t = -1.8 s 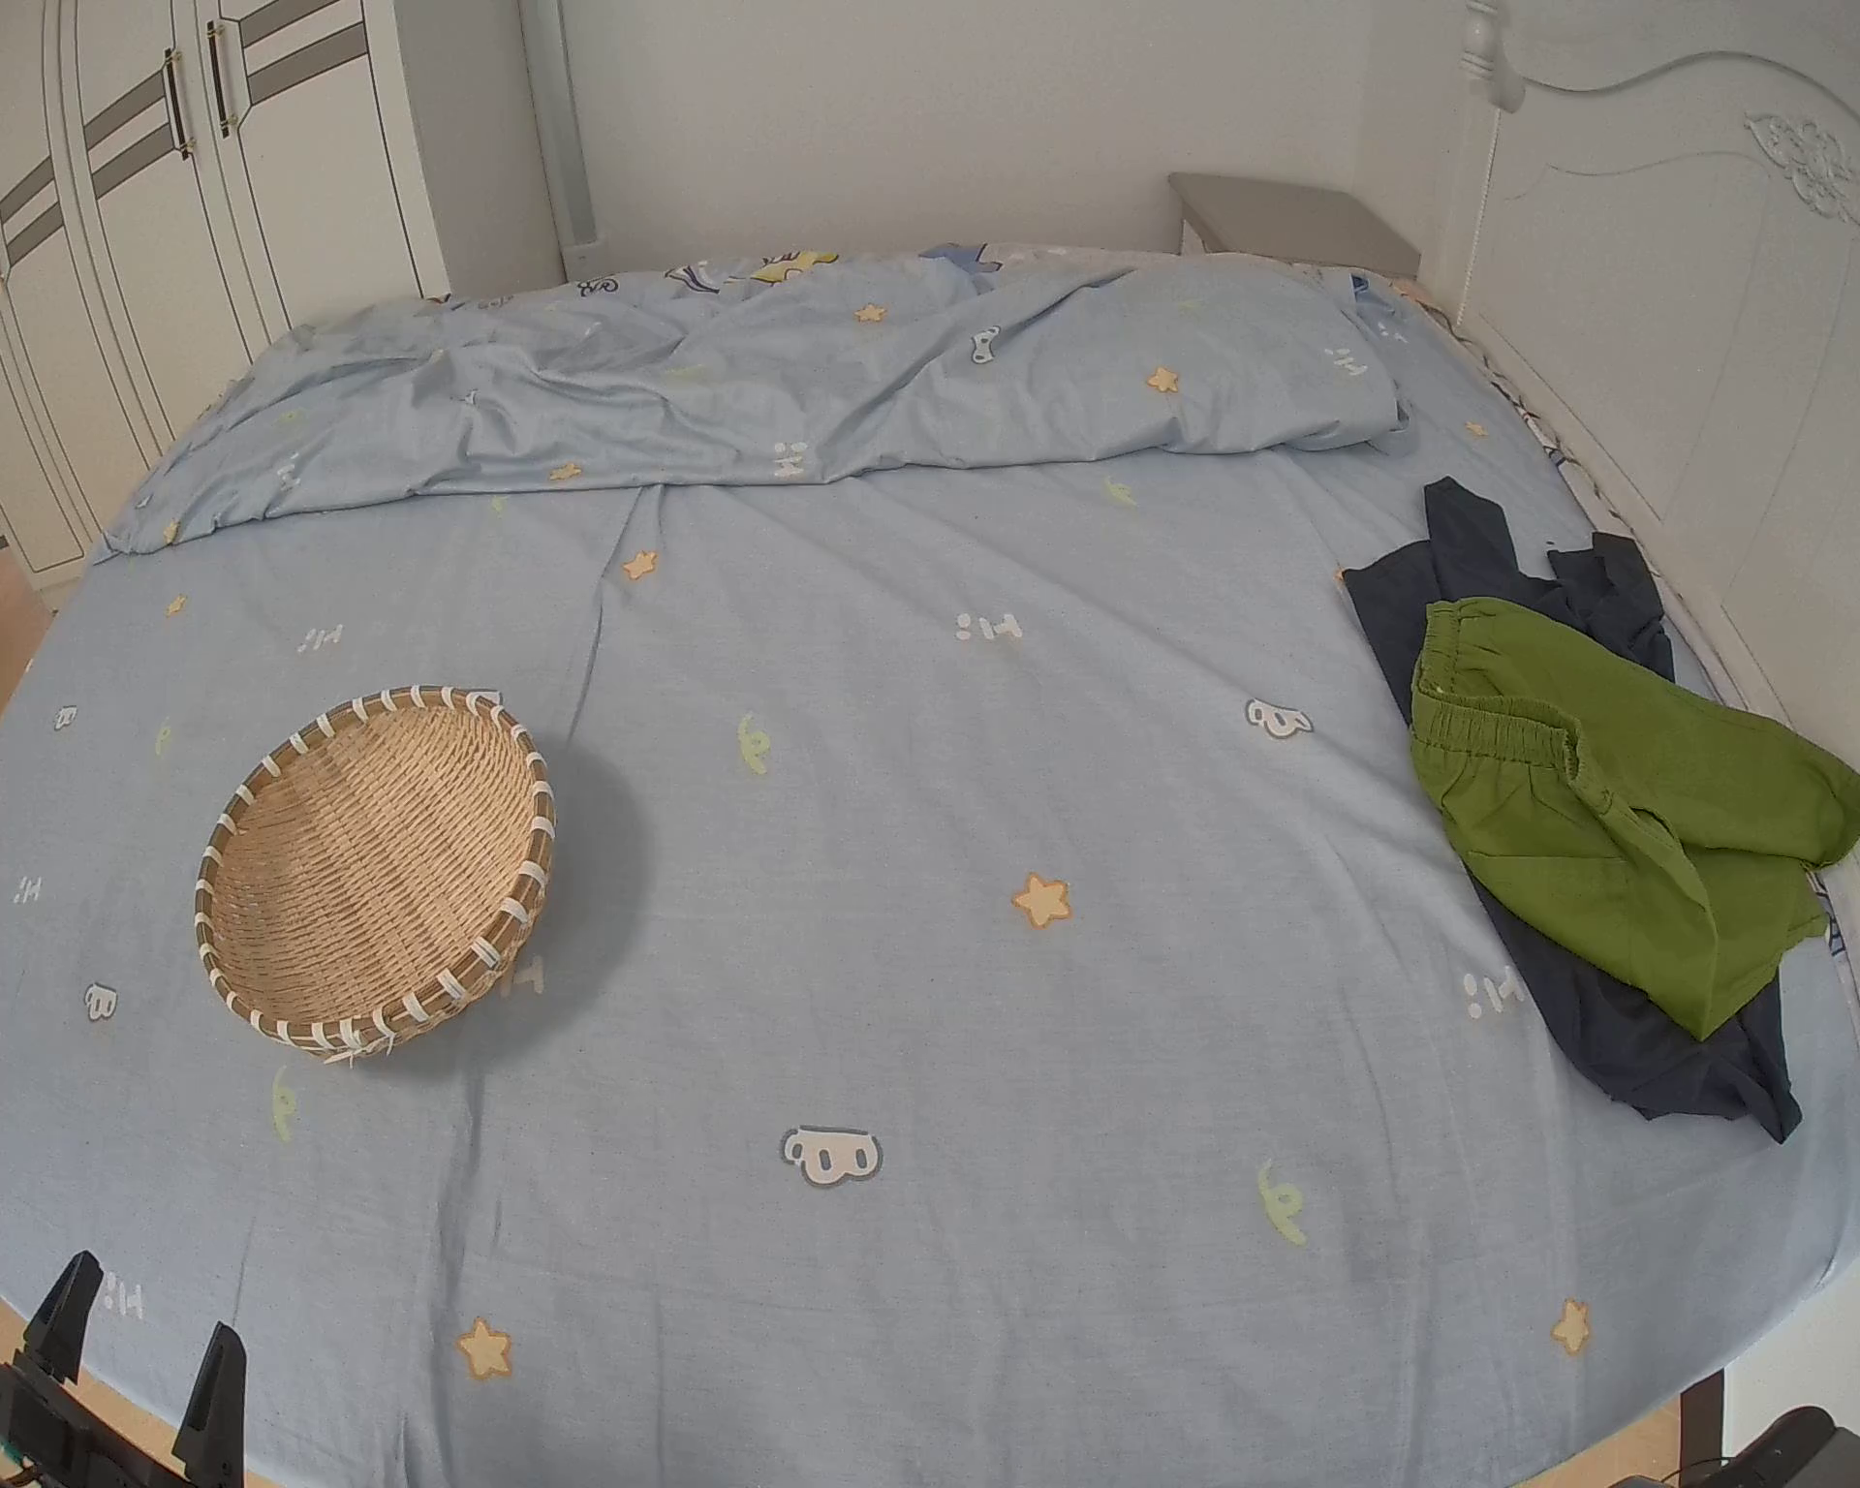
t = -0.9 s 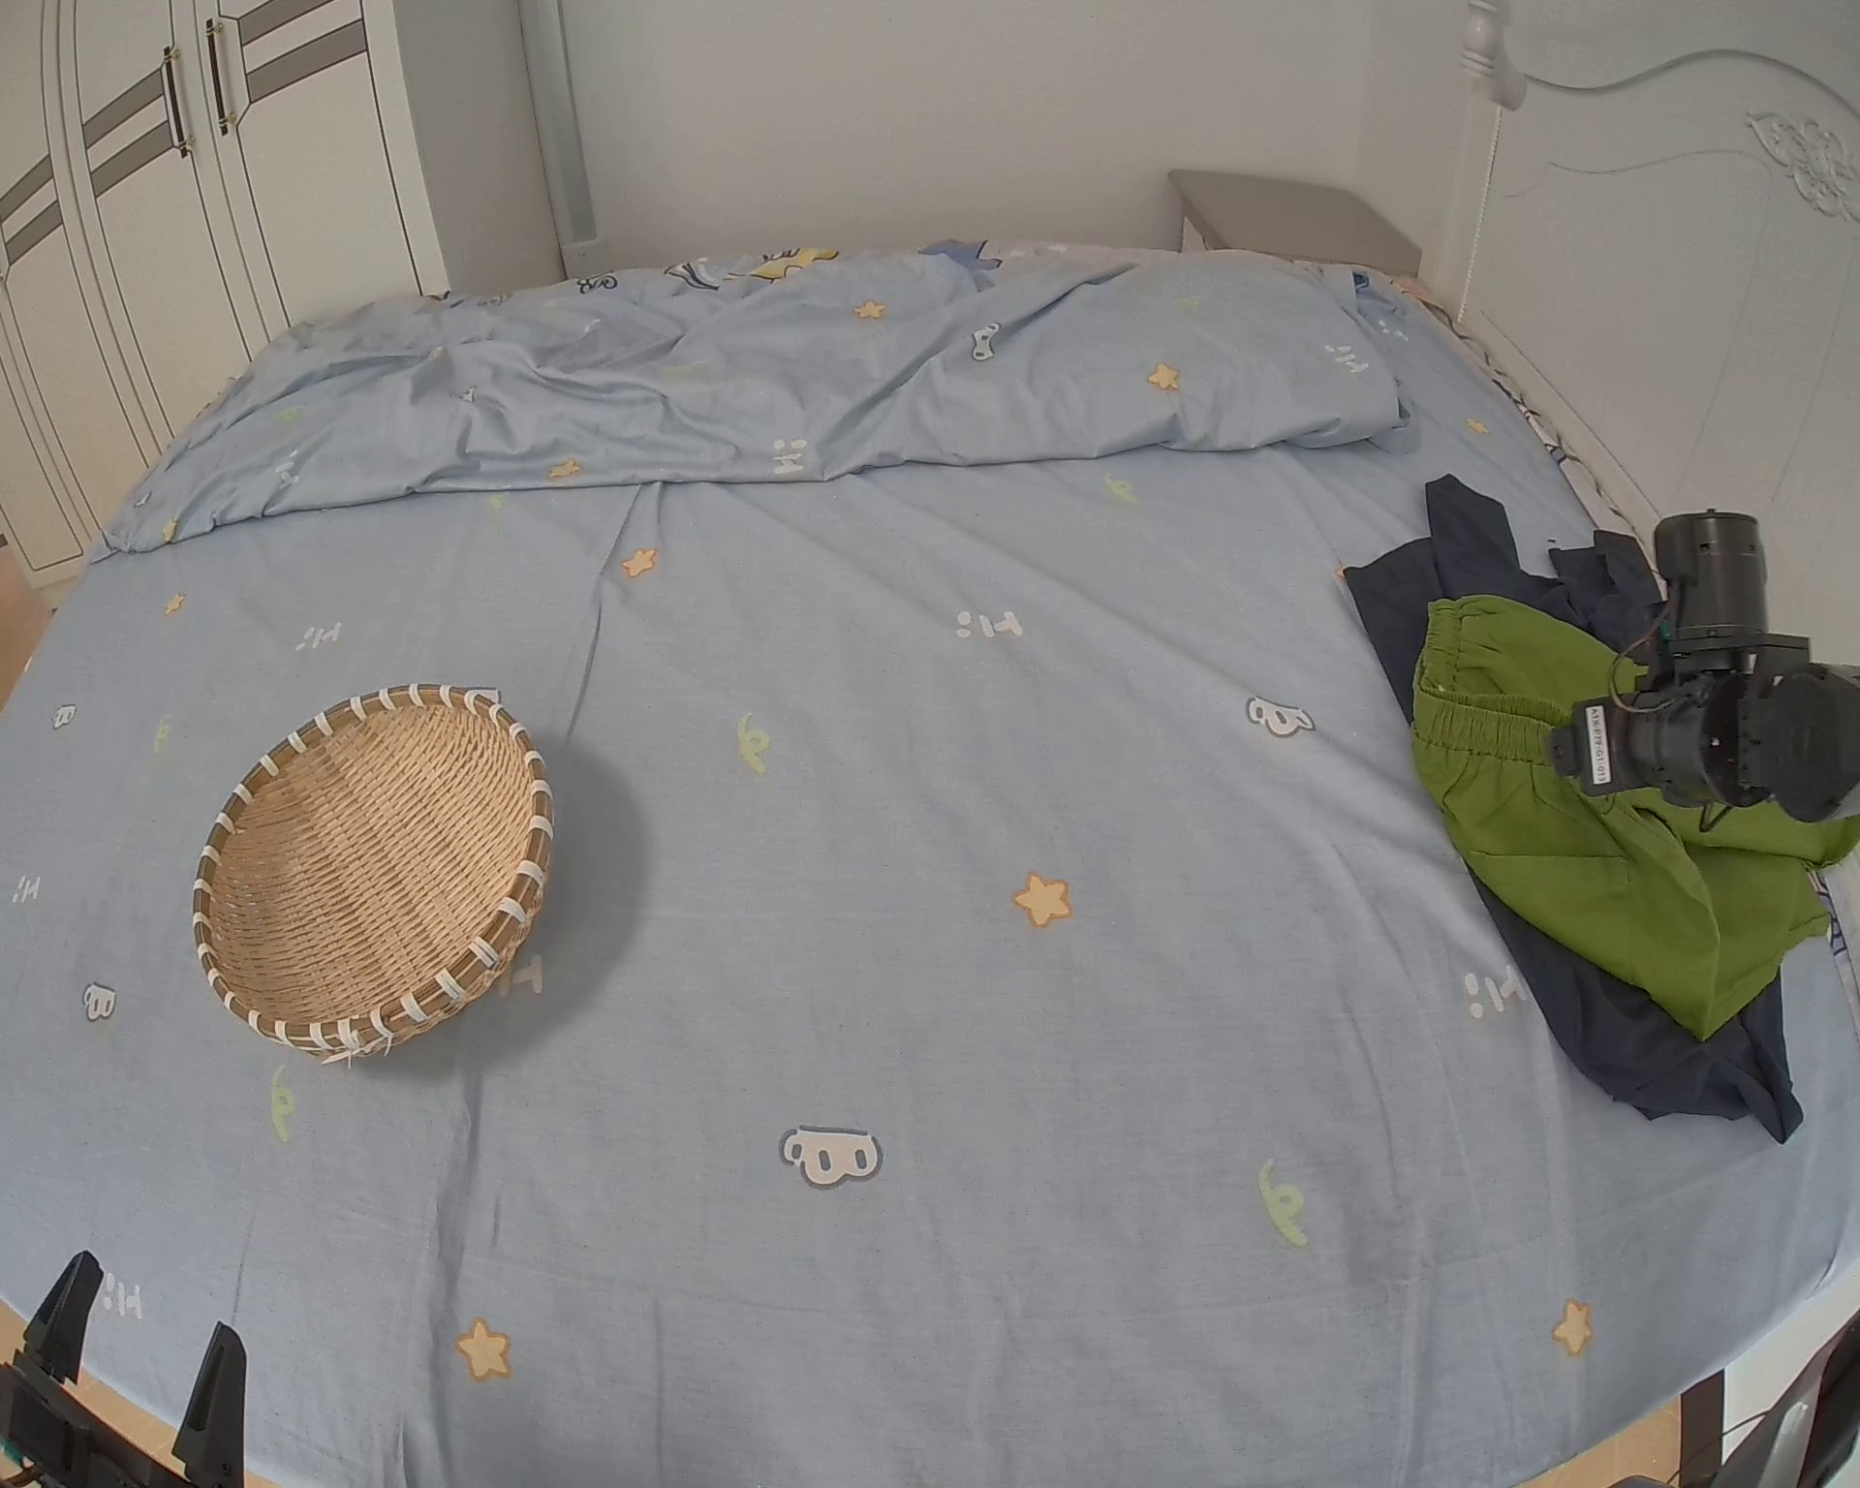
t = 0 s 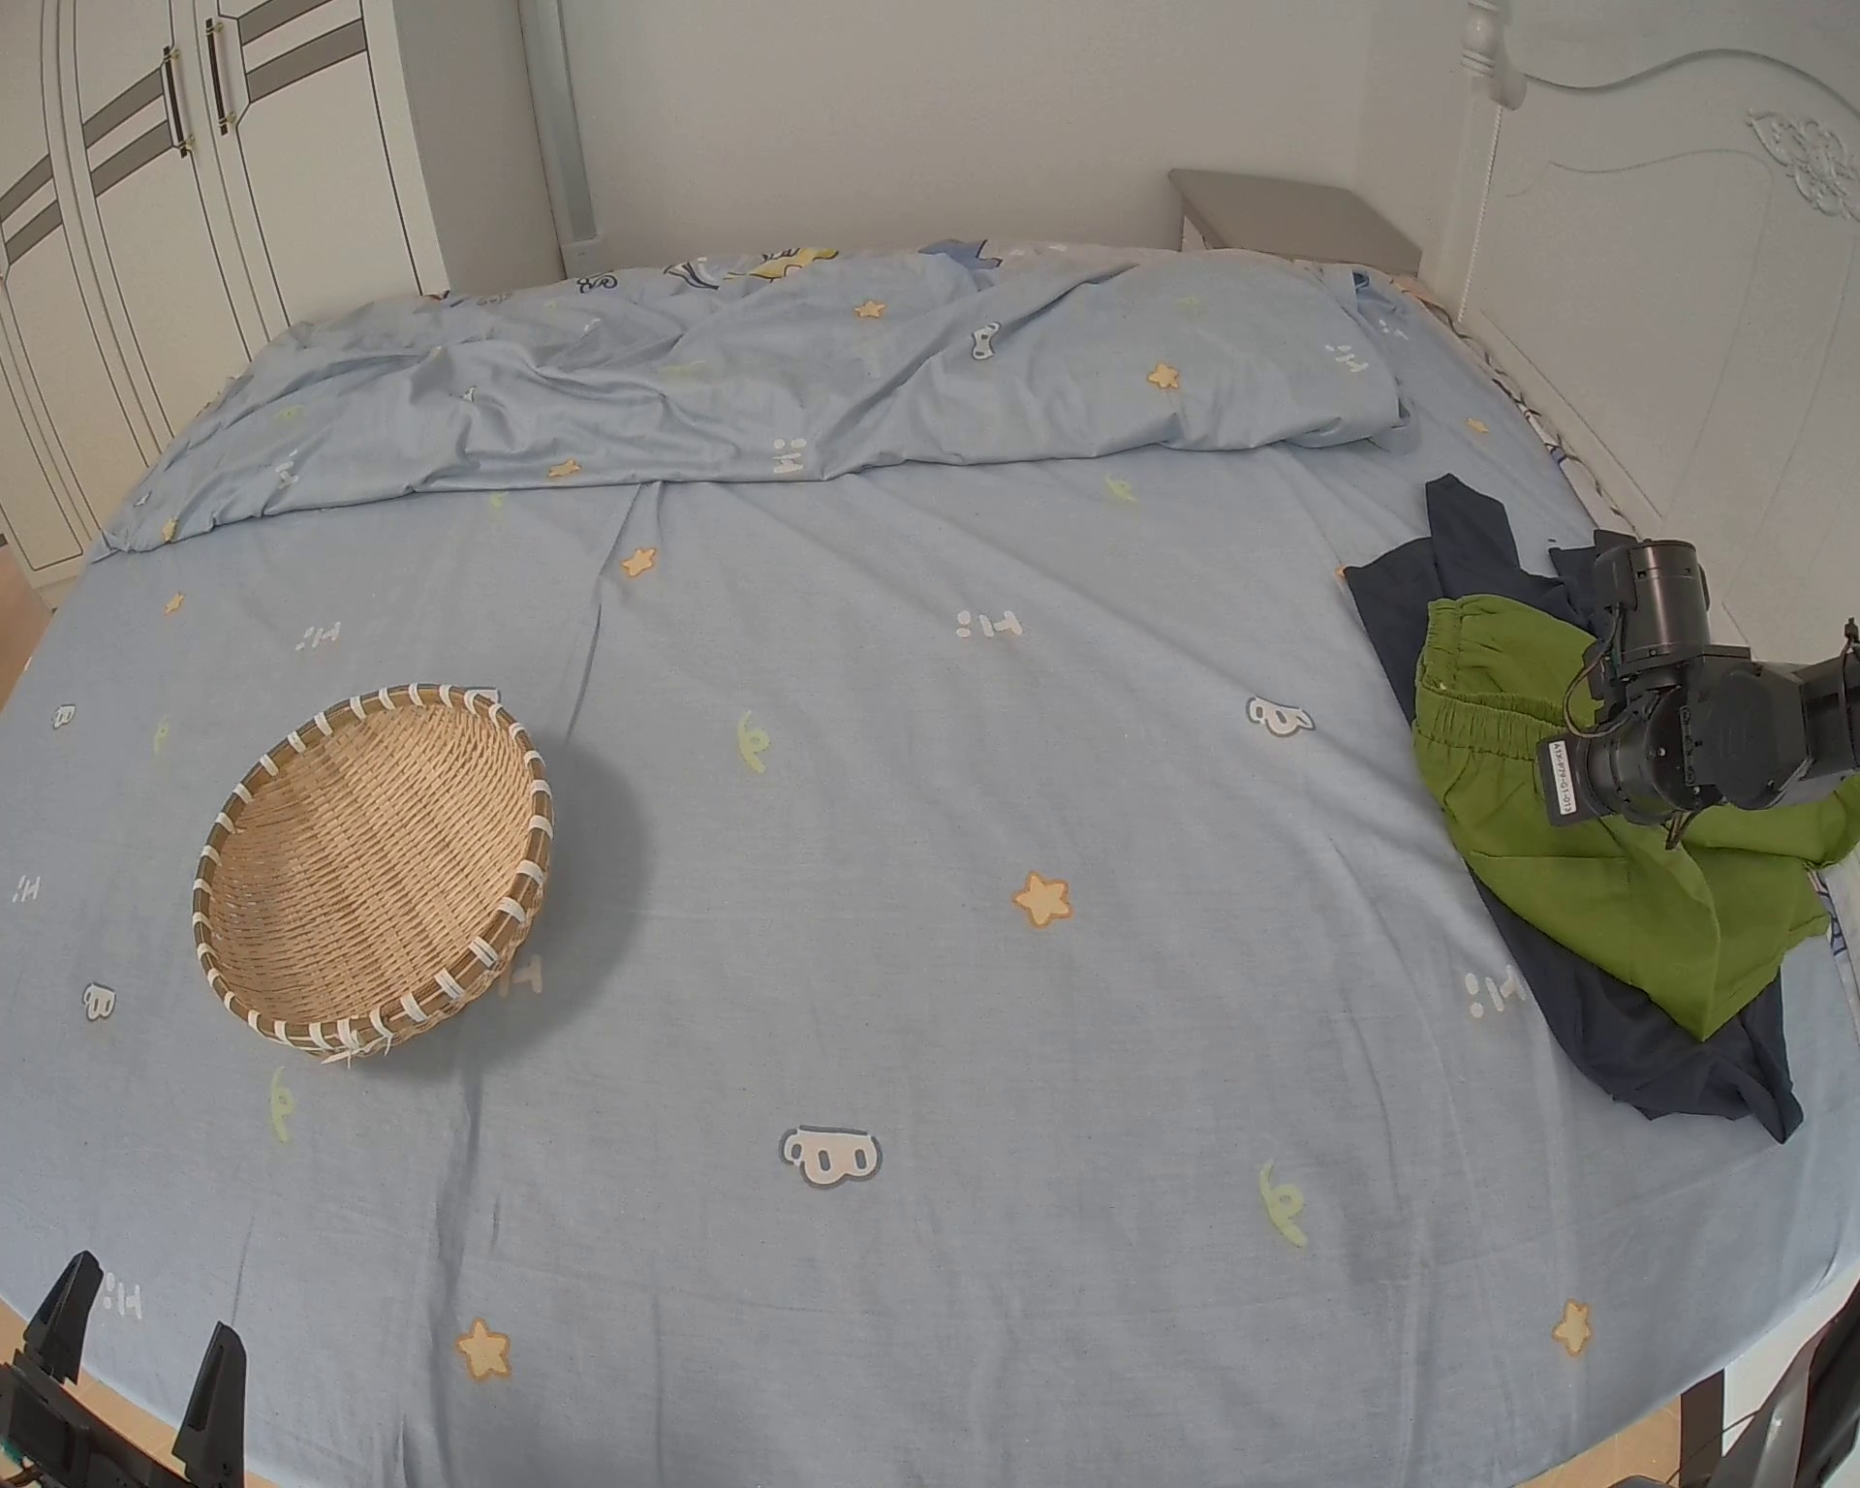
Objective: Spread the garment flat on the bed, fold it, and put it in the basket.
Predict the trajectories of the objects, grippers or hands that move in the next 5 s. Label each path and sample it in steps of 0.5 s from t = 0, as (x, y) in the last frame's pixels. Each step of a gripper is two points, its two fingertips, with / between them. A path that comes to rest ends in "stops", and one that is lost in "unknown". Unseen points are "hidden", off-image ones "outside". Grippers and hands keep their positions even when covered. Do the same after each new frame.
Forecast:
green drawstring shorts: (1622, 805) (1549, 834) (1428, 889) (1235, 984) (1119, 1040) stops
robot's left gripper: (86, 1247)/(218, 1322) (86, 1247)/(218, 1322) (86, 1247)/(218, 1322) (86, 1247)/(218, 1322) (86, 1247)/(218, 1322) (86, 1247)/(219, 1323) (30, 1197)/(129, 1278) (238, 1183)/(306, 1269) (570, 1243)/(687, 1263) (707, 1329)/(833, 1328) (735, 1292)/(865, 1275)
robot's right gripper: (1570, 775)/(1584, 771) (1464, 823)/(1481, 818) (1069, 841)/(1096, 833) (742, 967)/(782, 956) (711, 1033)/(941, 963) (1187, 962)/(1353, 951) (1375, 1121)/(1484, 1124) (1419, 1049)/(1515, 1065) (1420, 967)/(1517, 989) (1415, 940)/(1512, 961) (1415, 939)/(1512, 962)

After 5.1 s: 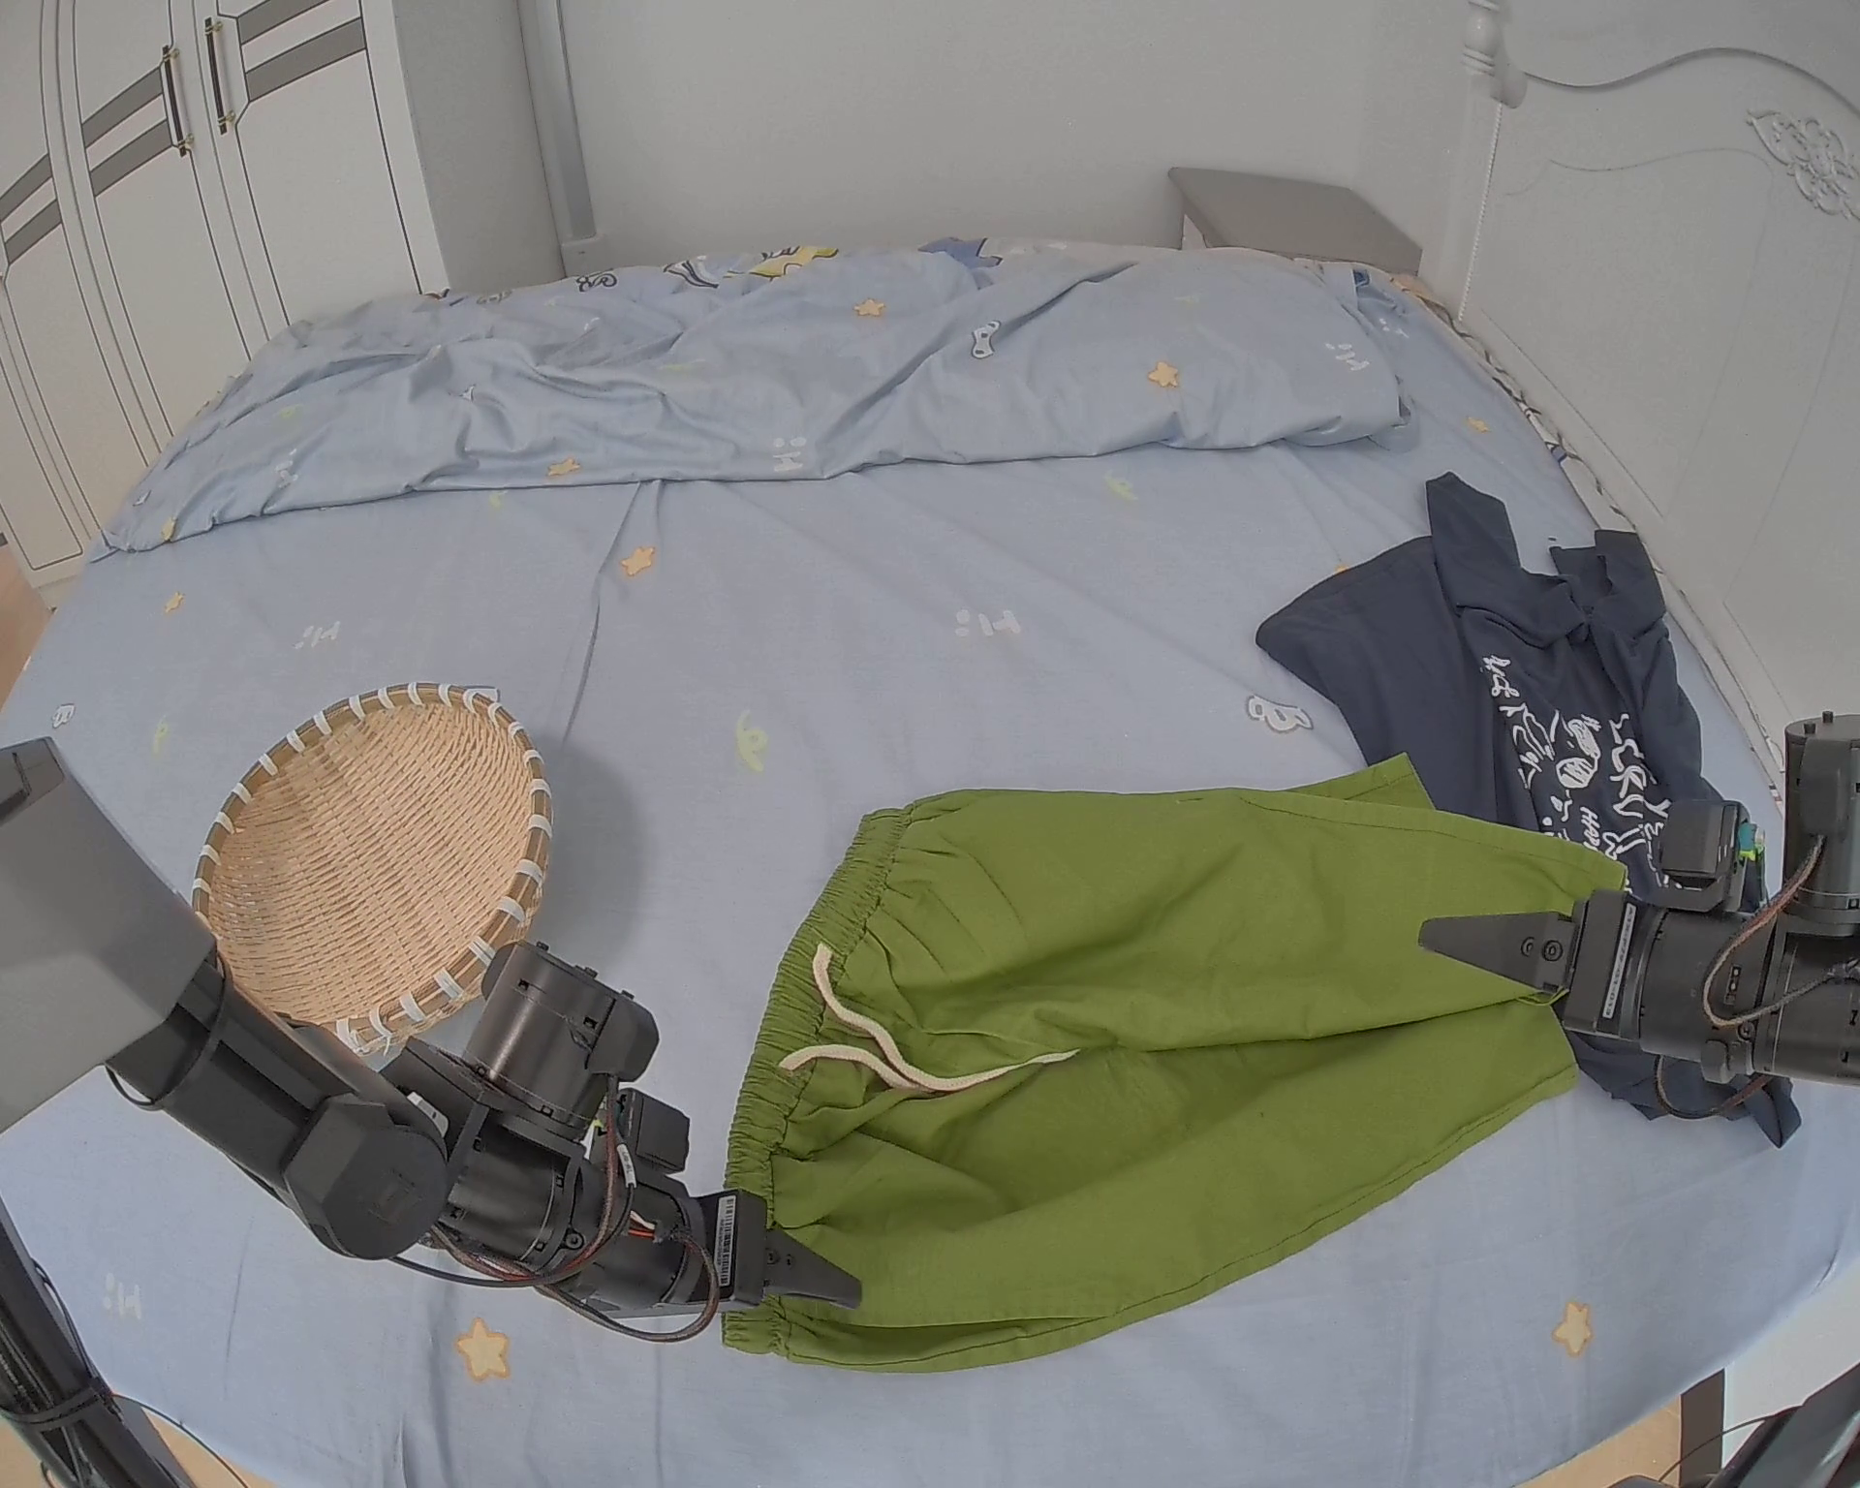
green drawstring shorts: (1119, 1040) (1107, 1035) (1011, 1072) (1003, 1078) (994, 1085) (991, 1087) (991, 1085) (985, 1128) (975, 1200) (979, 1235) (982, 1250)
robot's left gripper: (751, 1294)/(851, 1282) (733, 1261)/(747, 1258) (560, 1241)/(569, 1234) (533, 1258)/(542, 1253) (537, 1261)/(545, 1255) (537, 1258)/(545, 1253) (534, 1256)/(543, 1250) (515, 1263)/(523, 1258) (467, 1330)/(476, 1327) (474, 1387)/(483, 1386) (469, 1402)/(502, 1401)
robot's right gripper: (1415, 939)/(1512, 962) (1413, 948)/(1511, 969) (1430, 1116)/(1519, 1112) (1436, 1223)/(1515, 1202) (1389, 1206)/(1463, 1188) (1373, 1199)/(1446, 1184) (1384, 1203)/(1406, 1198) (1406, 1246)/(1412, 1245) (1417, 1350)/(1423, 1348) (1426, 1406)/(1432, 1403) (1412, 1422)/(1438, 1409)

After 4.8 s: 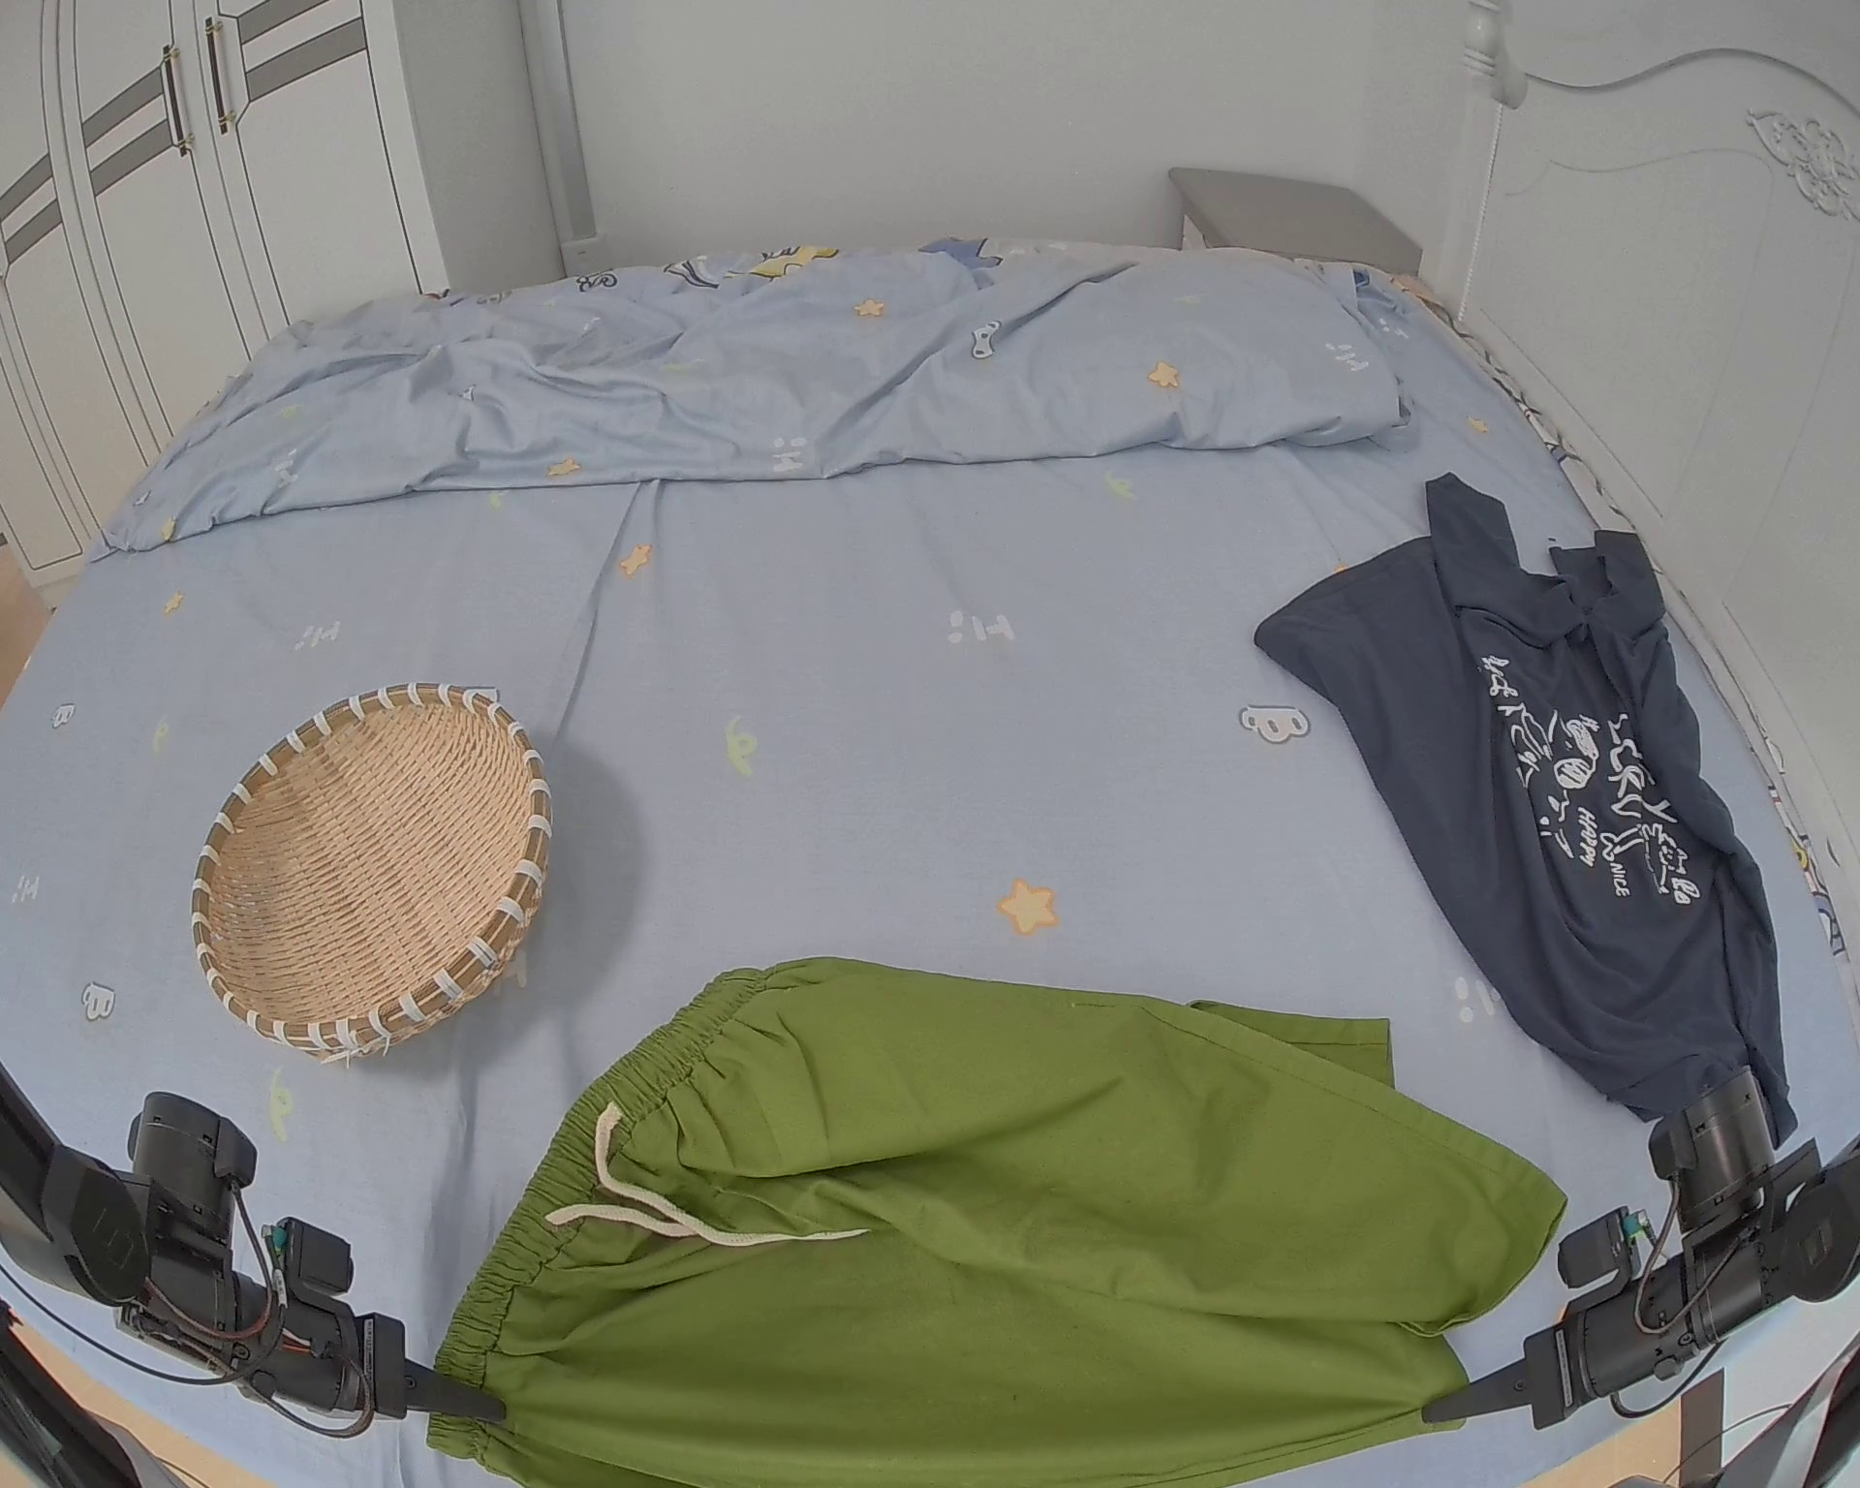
green drawstring shorts: (982, 1250) (982, 1250) (982, 1250) (982, 1250) (982, 1250) (982, 1250) (982, 1250) (975, 1241) (950, 1221) (936, 1212) (936, 1212)
robot's left gripper: (479, 1399)/(488, 1399) (444, 1397)/(529, 1394) (394, 1278)/(475, 1269) (410, 944)/(484, 888) (601, 905)/(708, 833) (652, 994)/(760, 933) (688, 1016)/(767, 975) (719, 995)/(729, 990) (652, 913)/(662, 907) stops
robot's right gripper: (1423, 1415)/(1429, 1412) (1388, 1434)/(1461, 1394) (1440, 1357)/(1511, 1304) (1548, 1093)/(1621, 1051) (1577, 987)/(1649, 952) (1563, 1005)/(1635, 964) (1558, 1013)/(1631, 972) (1559, 1011)/(1631, 971) (1549, 1029)/(1622, 990) (1498, 1204)/(1587, 1159) (1439, 1228)/(1533, 1176)

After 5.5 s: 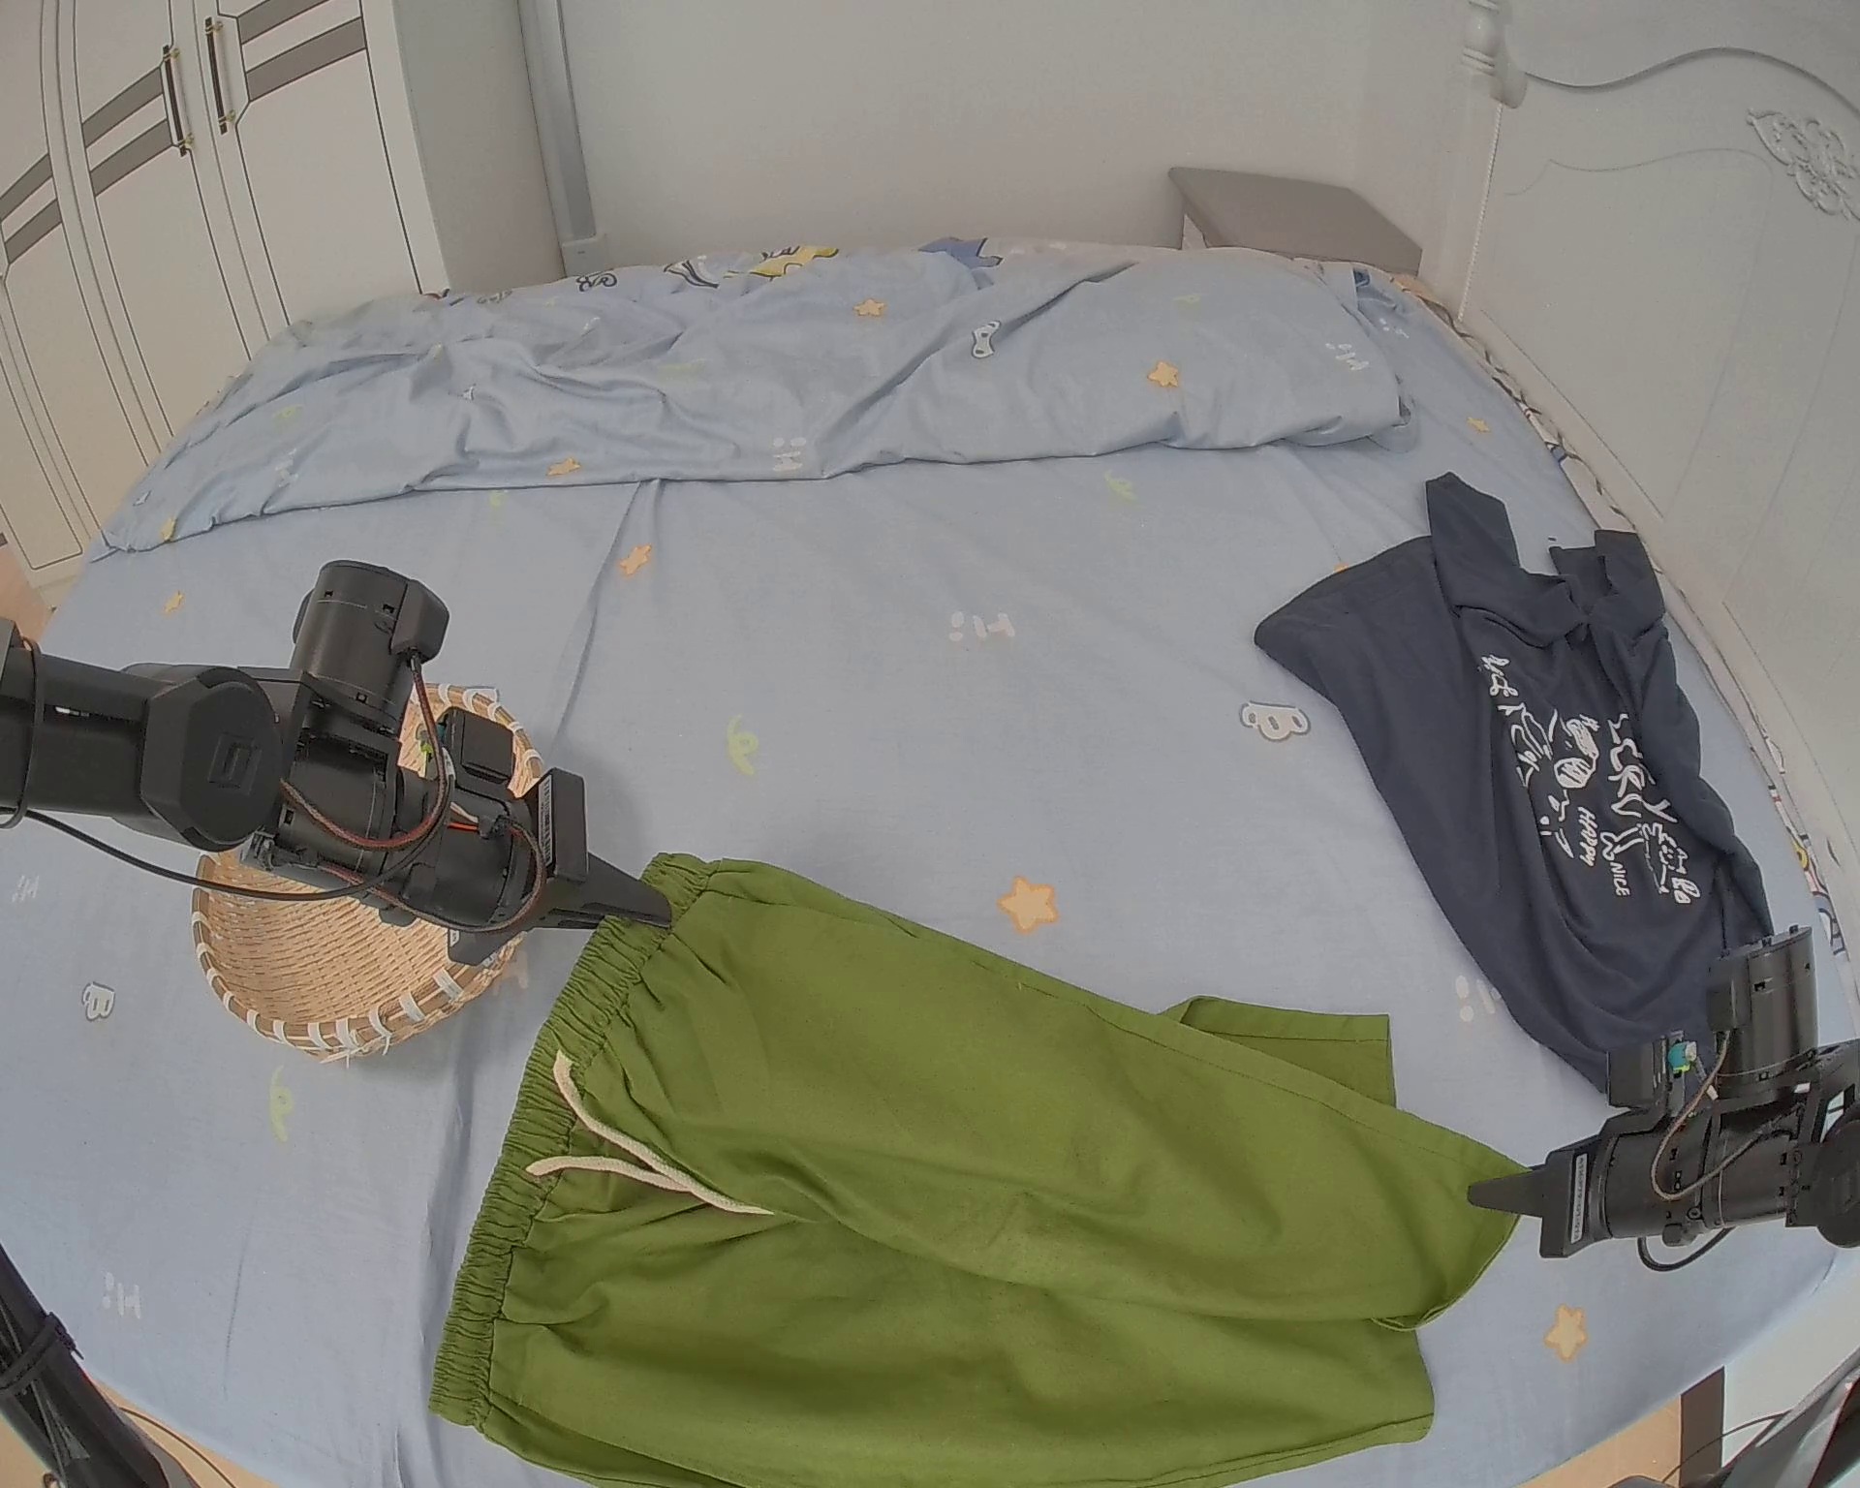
green drawstring shorts: (936, 1212) (953, 1150) (970, 1088) (968, 1041) (959, 1025) (957, 1019) (960, 1034) (962, 1053) (962, 1081) stops
robot's left gripper: (646, 904)/(656, 898) (637, 910)/(646, 904) (556, 855)/(564, 848) (503, 773)/(510, 767) (515, 756)/(522, 751) (531, 736)/(539, 731) (542, 735)/(549, 730) (526, 760)/(581, 726) (520, 737)/(598, 677) (512, 943)/(588, 876) (475, 1246)/(542, 1195)
robot's right gripper: (1462, 1194)/(1471, 1192) (1482, 1089)/(1491, 1086) (1511, 825)/(1519, 823) (1418, 683)/(1426, 683) (1360, 624)/(1368, 624) (1347, 617)/(1355, 618) (1335, 630)/(1343, 630) (1299, 652)/(1361, 652) (1304, 657)/(1395, 663) (1405, 891)/(1493, 899) (1454, 1271)/(1531, 1250)

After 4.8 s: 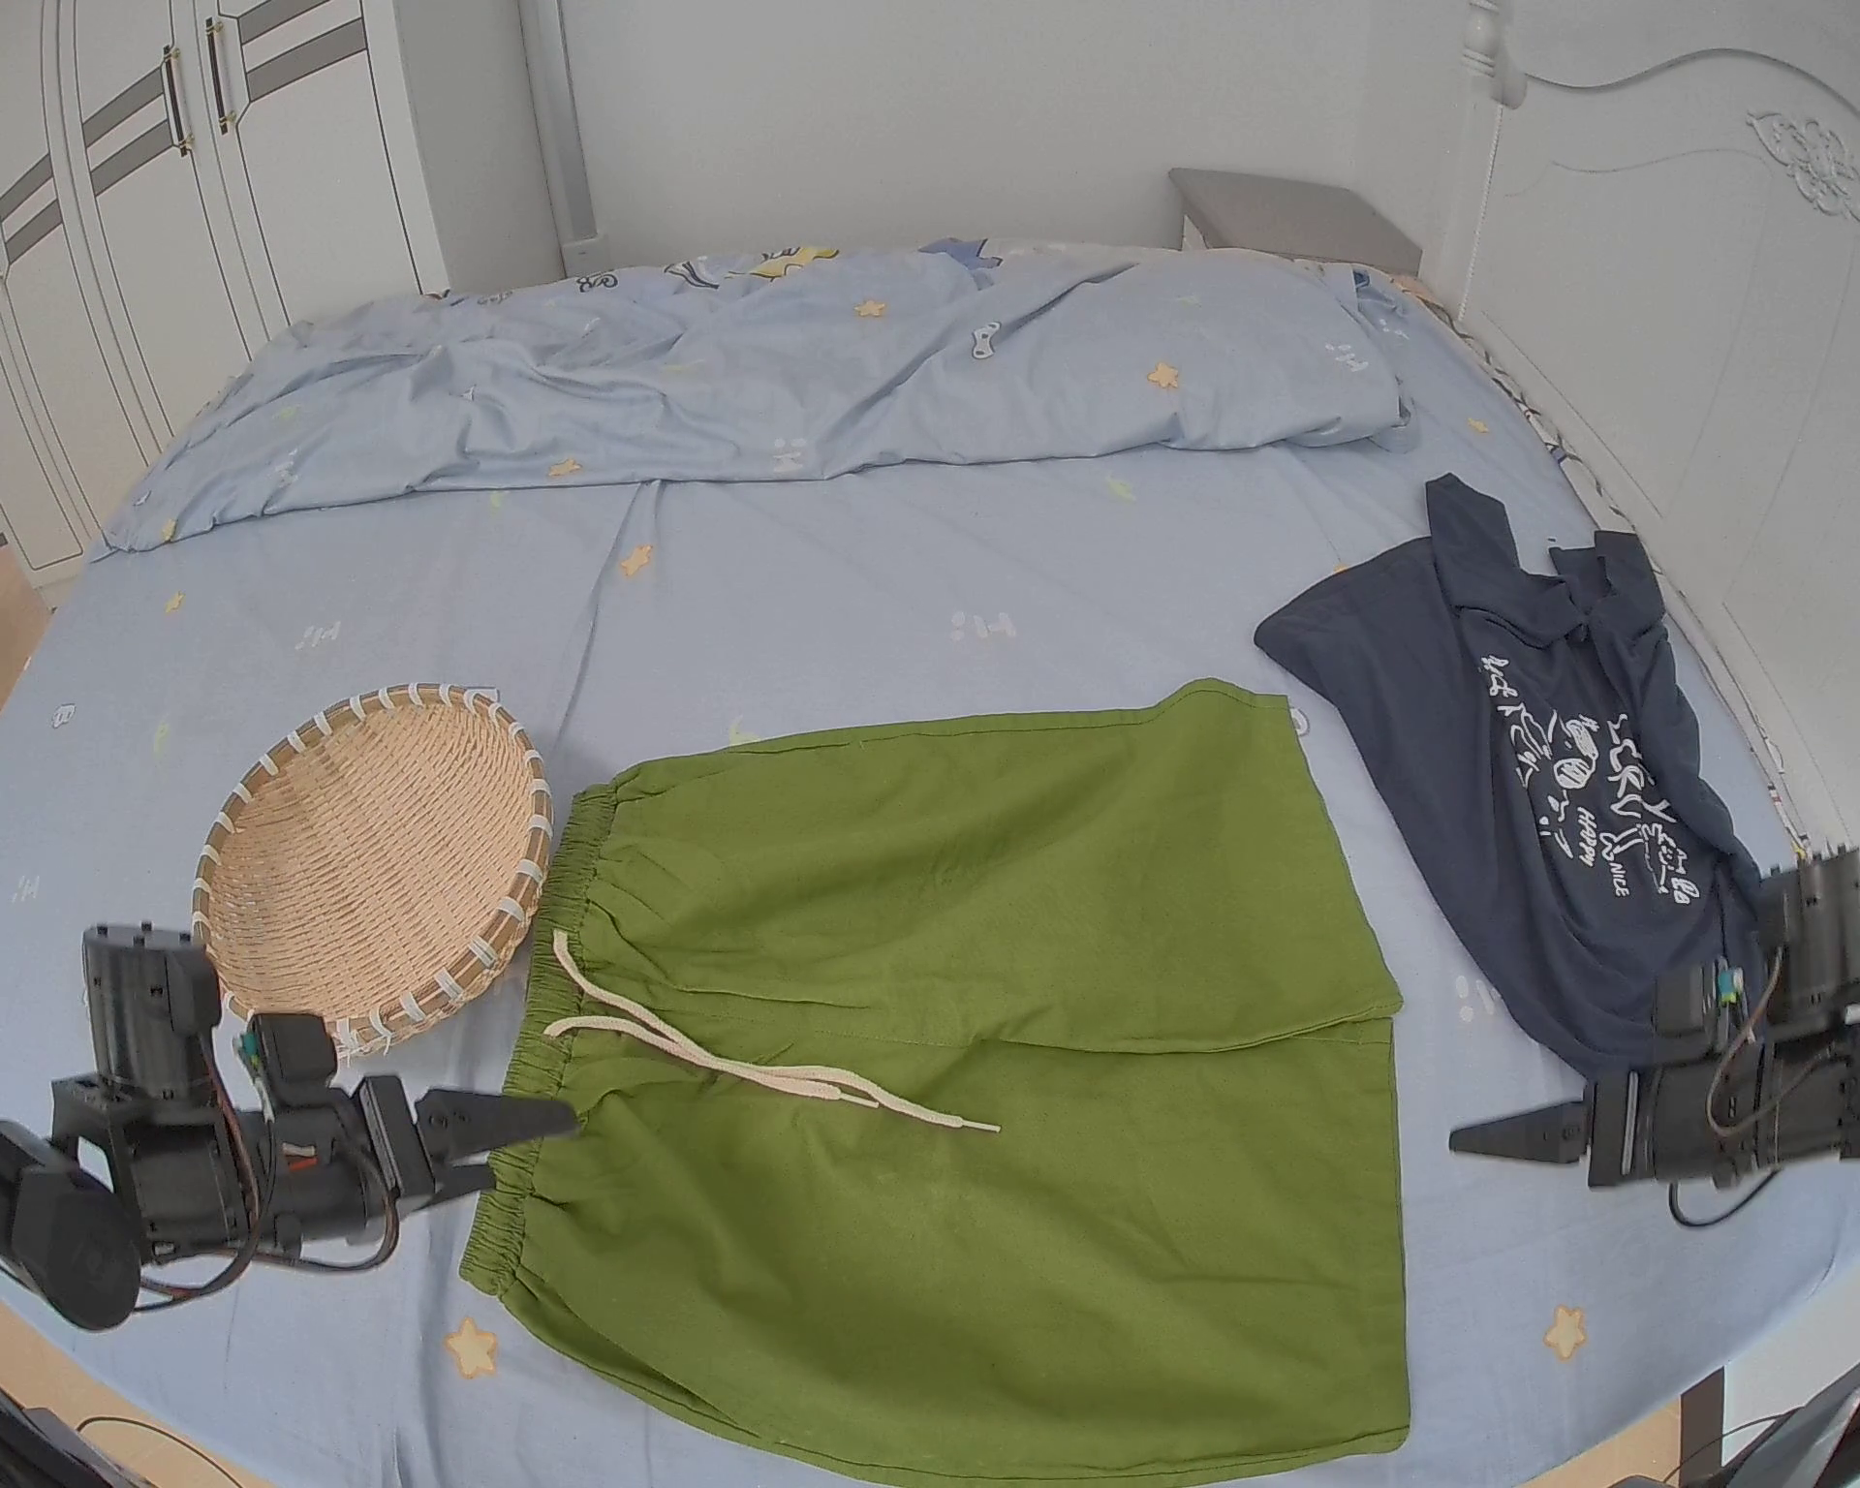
robot's left gripper: (486, 1155)/(560, 1099) (462, 1290)/(538, 1265) (457, 1291)/(533, 1271) (476, 1265)/(548, 1245) (499, 1240)/(518, 1231) (502, 1253)/(509, 1249) (499, 1264)/(506, 1260) (496, 1256)/(503, 1253) (497, 1255)/(503, 1252) (496, 1254)/(503, 1251) (497, 1288)/(504, 1285)
robot's right gripper: (1445, 1137)/(1528, 1128) (1462, 1339)/(1534, 1308) (1464, 1357)/(1535, 1323) (1468, 1356)/(1538, 1321) (1468, 1359)/(1539, 1323) (1448, 1395)/(1520, 1353) (1378, 1463)/(1456, 1409) outside/(1407, 1433) (1304, 1485)/(1383, 1427) (1339, 1454)/(1360, 1439) (1384, 1467)/(1391, 1463)

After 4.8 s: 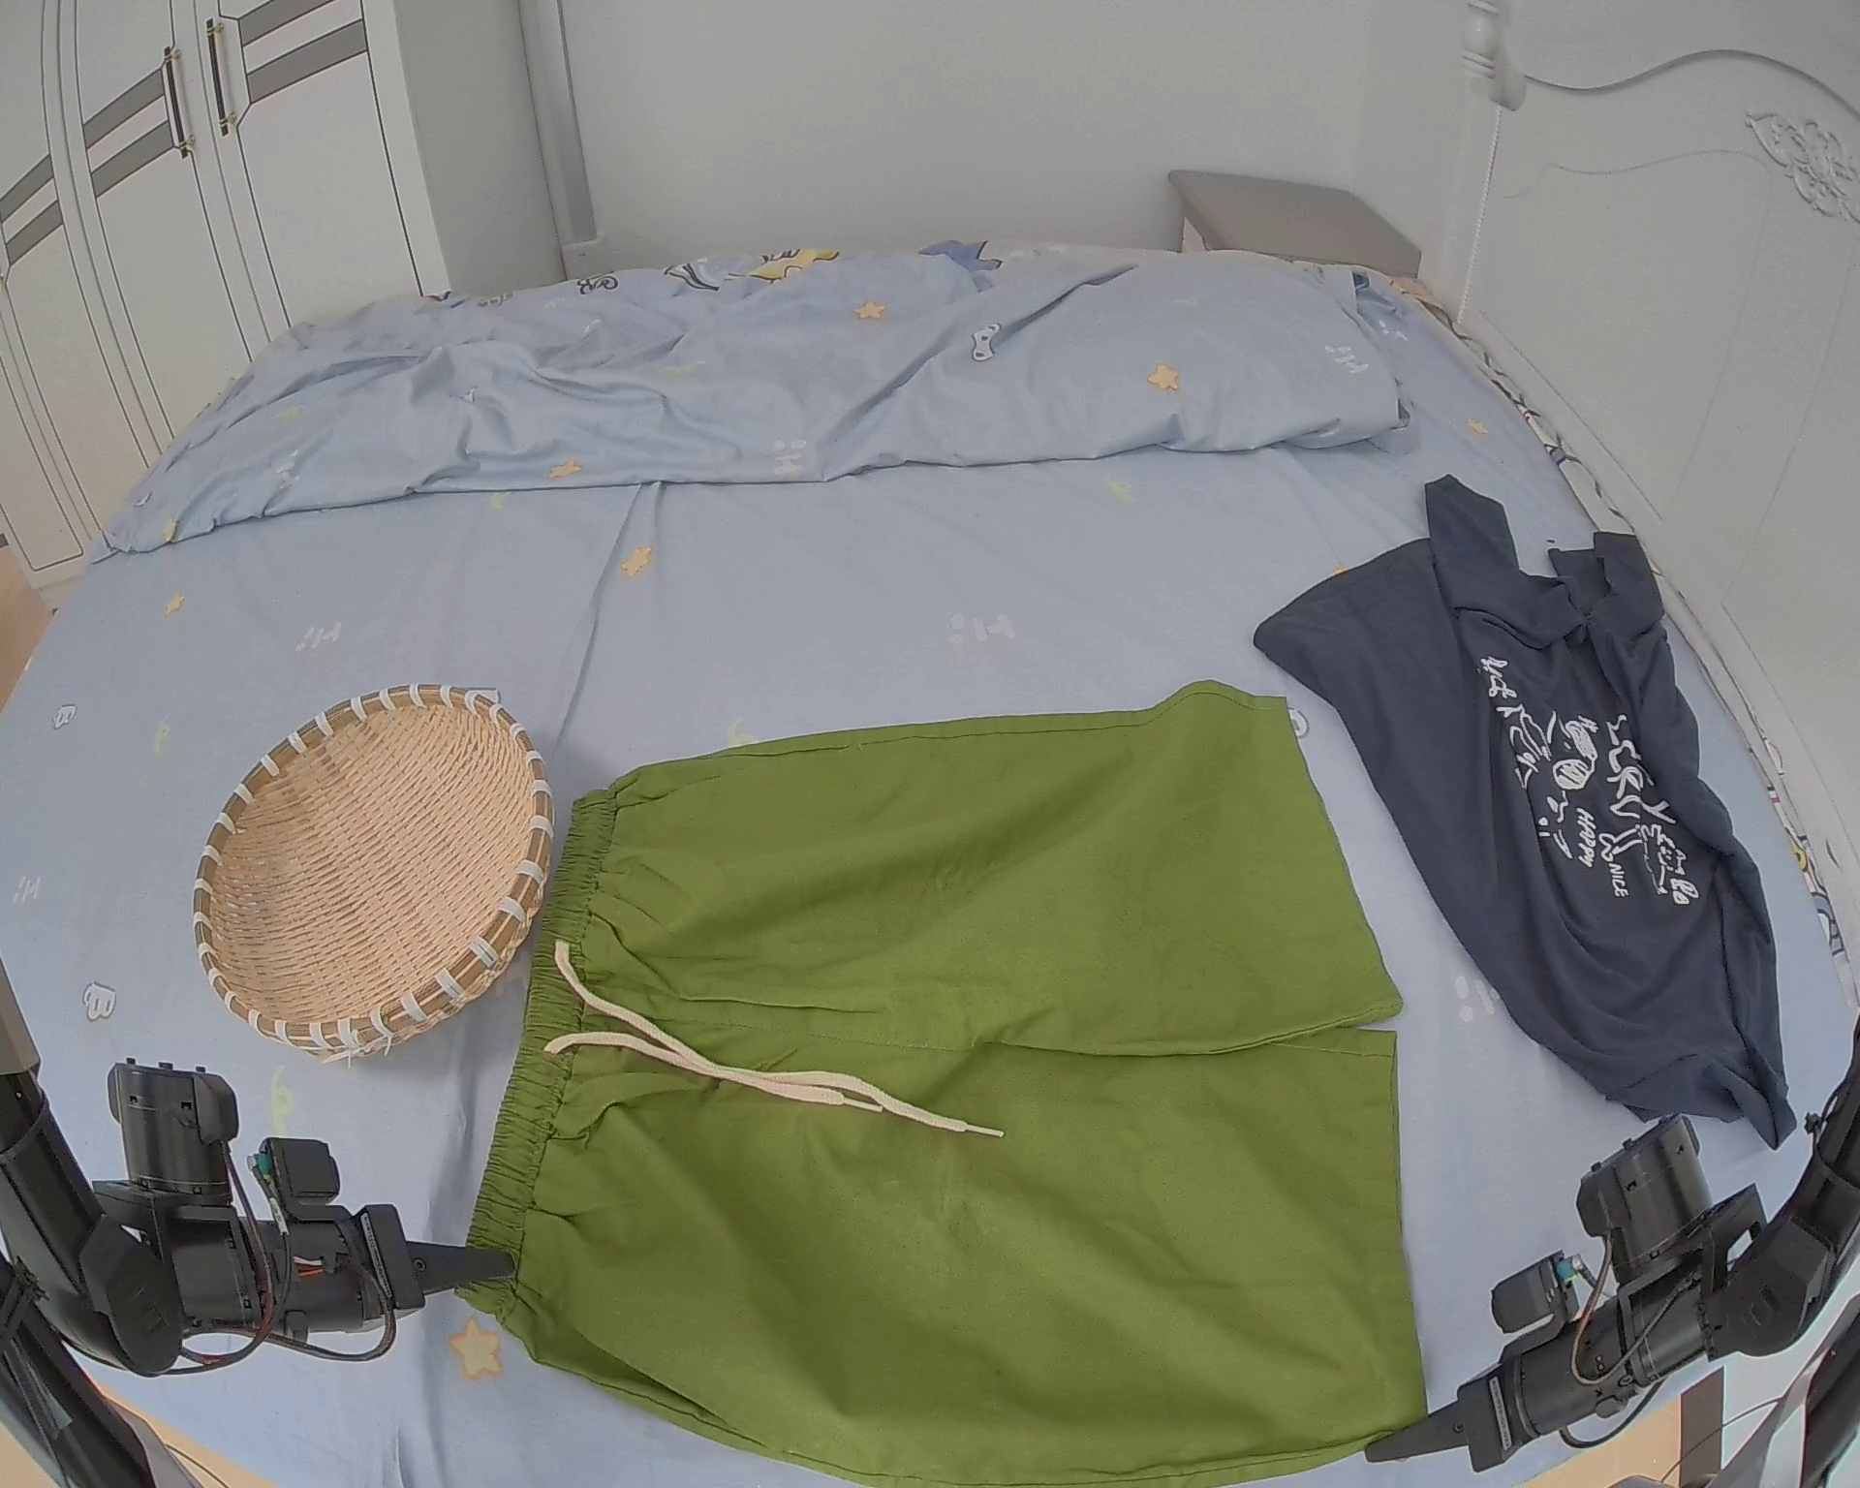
green drawstring shorts: (965, 1087) (984, 1135) (991, 1104) (994, 1053) (997, 1003) (1008, 969) (1017, 938) (1017, 920) (1017, 916) (1008, 929) (996, 947)
robot's left gripper: (492, 1255)/(499, 1252) (503, 1367)/(511, 1367) (498, 1451)/(507, 1454) (487, 1349)/(495, 1345) (491, 1103)/(498, 1093) (489, 957)/(497, 944) (487, 980)/(494, 968) (491, 979)/(498, 967) (492, 971)/(499, 959) (499, 971)/(508, 958) (470, 1006)/(540, 893)
robot's right gripper: (1361, 1457)/(1368, 1452) outside outside (1454, 1361)/(1460, 1357) (1485, 938)/(1491, 938) (1420, 790)/(1427, 793) (1382, 693)/(1389, 695) (1356, 658)/(1364, 661) (1338, 647)/(1346, 650) (1325, 675)/(1335, 678) (1278, 689)/(1363, 719)

